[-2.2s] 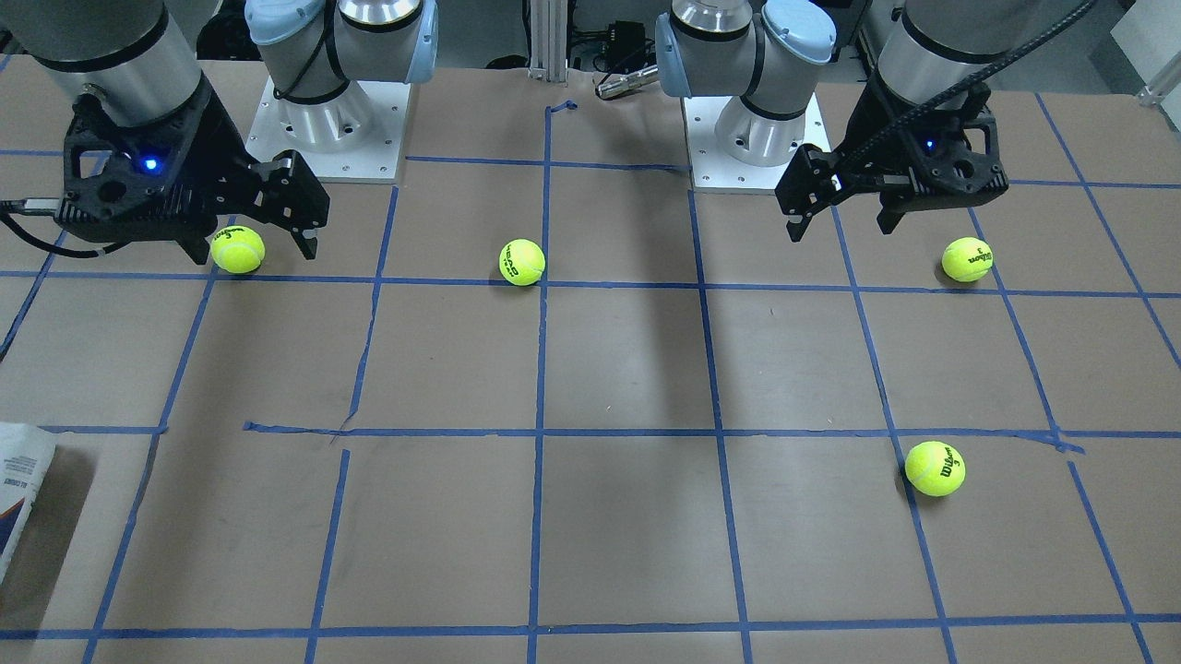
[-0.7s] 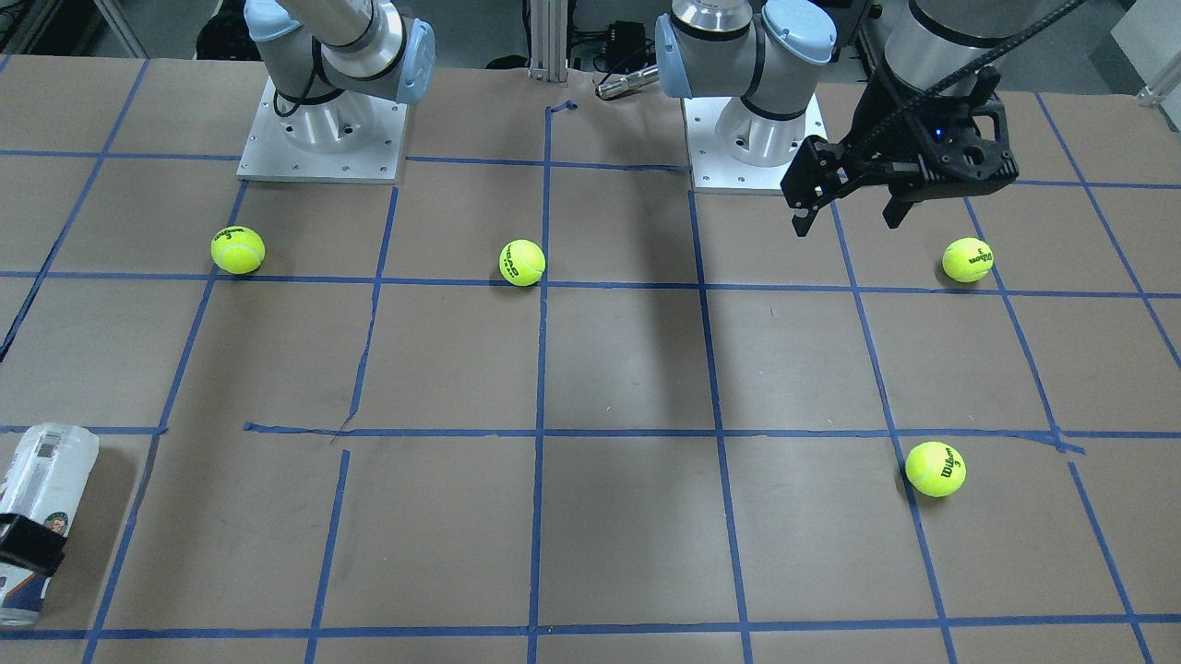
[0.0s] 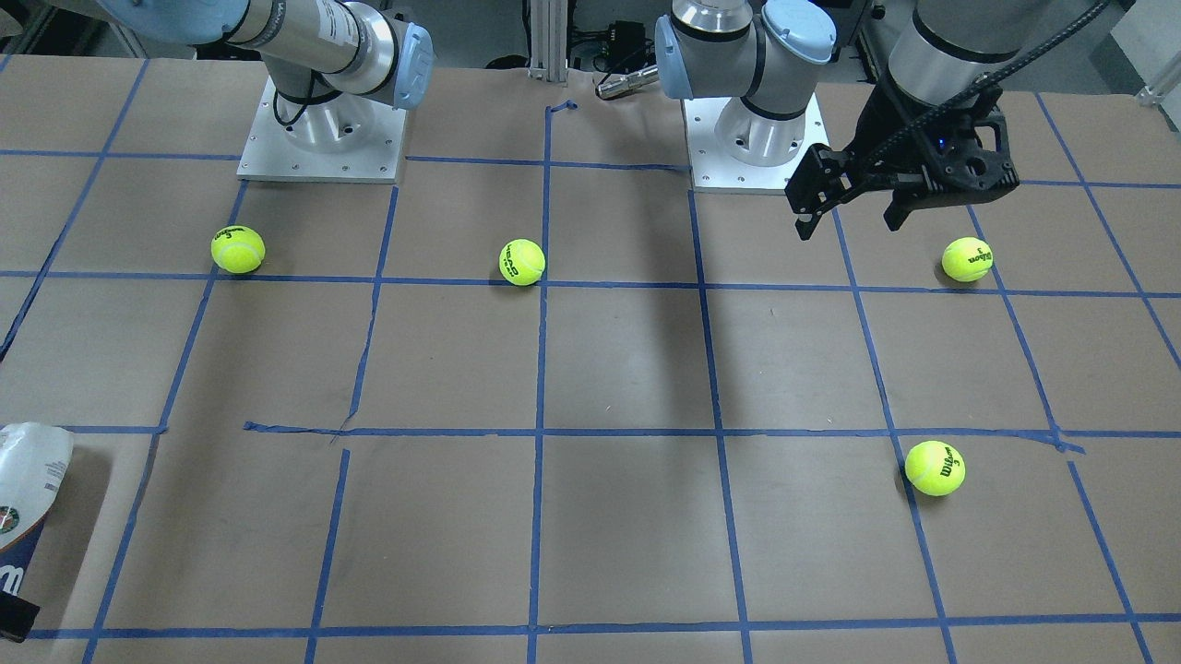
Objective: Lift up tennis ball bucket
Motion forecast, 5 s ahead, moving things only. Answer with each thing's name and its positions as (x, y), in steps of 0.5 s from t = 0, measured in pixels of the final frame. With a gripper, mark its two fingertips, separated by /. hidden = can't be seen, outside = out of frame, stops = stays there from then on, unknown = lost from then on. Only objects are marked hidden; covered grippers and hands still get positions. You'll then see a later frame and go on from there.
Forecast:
clear tennis ball can with white and blue label: (13, 518) (16, 519) (19, 520) (22, 520) (24, 521) (22, 522) (100, 516) (209, 508) (328, 493) (474, 453) (528, 443)
robot's left gripper: (888, 240)/(809, 247) (888, 240)/(809, 247) (887, 240)/(808, 247) (887, 241)/(808, 247) (887, 241)/(808, 248) (885, 241)/(806, 248) (882, 240)/(804, 247) (882, 240)/(804, 247) (903, 243)/(825, 252) (934, 248)/(855, 253) (924, 241)/(845, 244)
robot's right gripper: outside outside outside (5, 577)/outside (11, 572)/outside (19, 565)/outside (20, 558)/outside (156, 512)/(78, 550) (370, 470)/(319, 530) (553, 426)/(541, 486) (621, 400)/(618, 455)

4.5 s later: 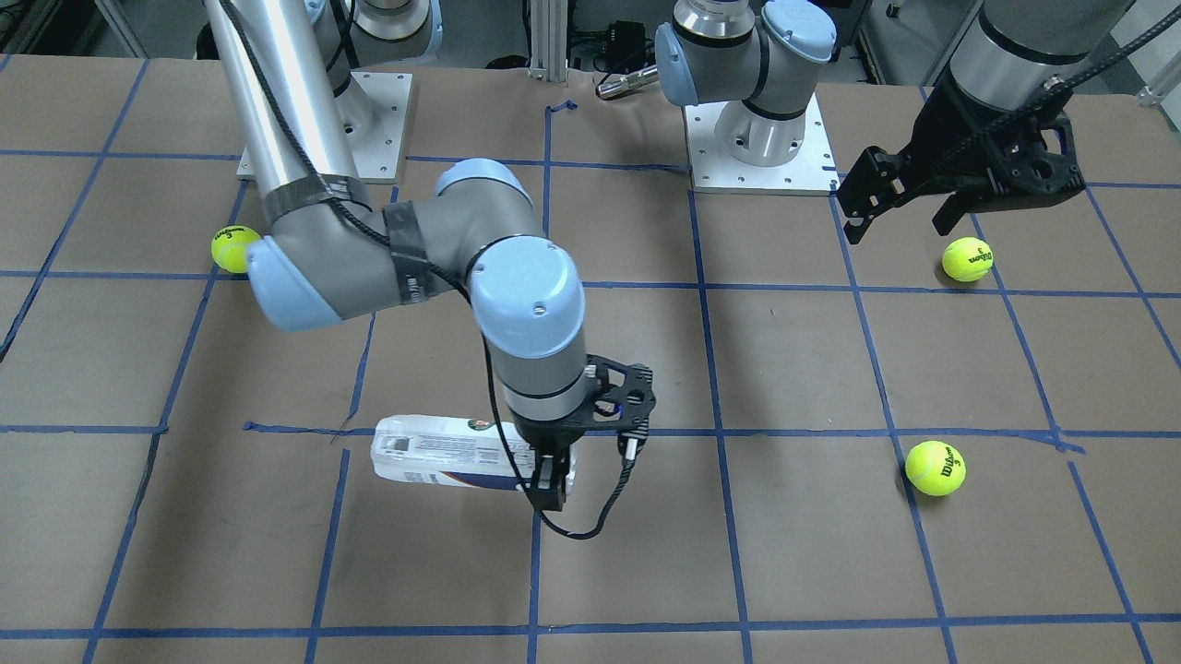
clear tennis ball can with white and blue label: (469, 454) (523, 444) (562, 439) (570, 446) (578, 453) stops
robot's left gripper: (933, 248)/(855, 254) (925, 241)/(846, 244) (923, 241)/(844, 245) (925, 244)/(847, 247) (924, 248)/(847, 252) (876, 298)/(806, 298) (783, 372)/(727, 365) (731, 419)/(683, 411) (684, 434)/(643, 424) (651, 431)/(611, 419) (621, 430)/(594, 421)
robot's right gripper: (543, 429)/(529, 489) (618, 401)/(615, 456) (630, 408)/(630, 461) (631, 415)/(631, 476) (559, 412)/(535, 488) (411, 337)/(331, 403) (277, 256)/(154, 273) (249, 232)/(124, 229) (227, 237)/(106, 219) (225, 240)/(107, 213) (283, 250)/(171, 235)

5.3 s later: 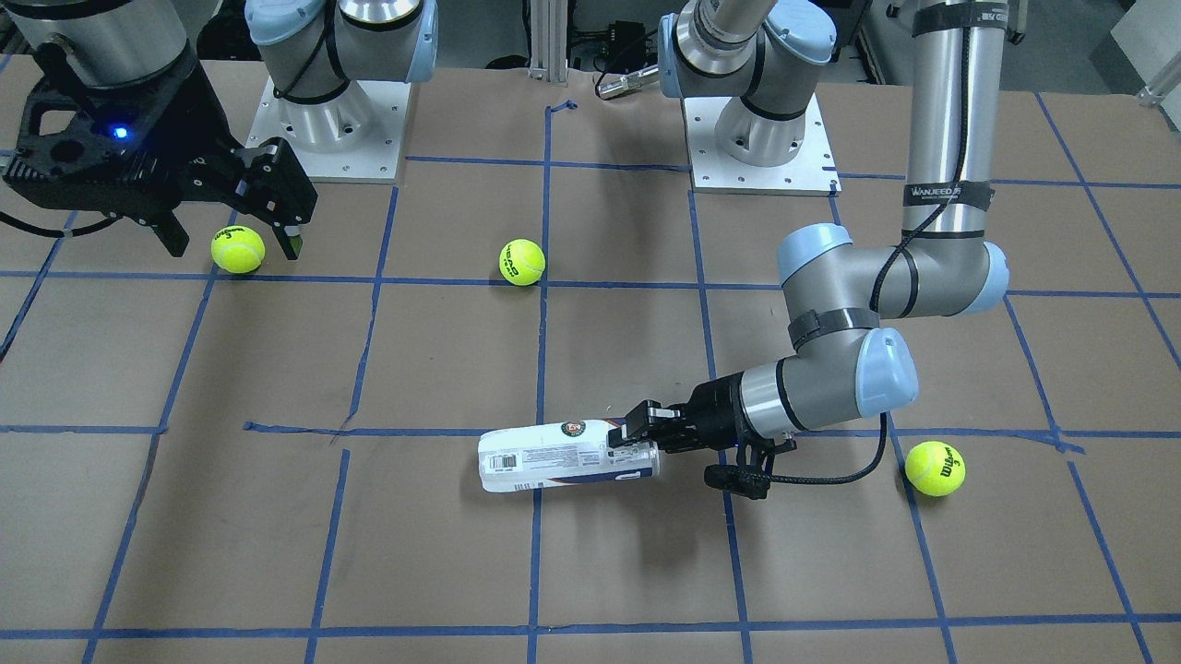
clear tennis ball can with white and blue label: (568, 456) (631, 500) (651, 509) (665, 512) (671, 501) (666, 475) stops
robot's left gripper: (611, 430)/(598, 426) (636, 477)/(632, 478) (684, 503)/(680, 504) (678, 493)/(674, 492) (652, 478)/(647, 476) (642, 451)/(637, 450) (660, 453)/(606, 437) (700, 406)/(611, 379) (859, 350)/(764, 338) (891, 313)/(803, 309) (907, 301)/(822, 299)

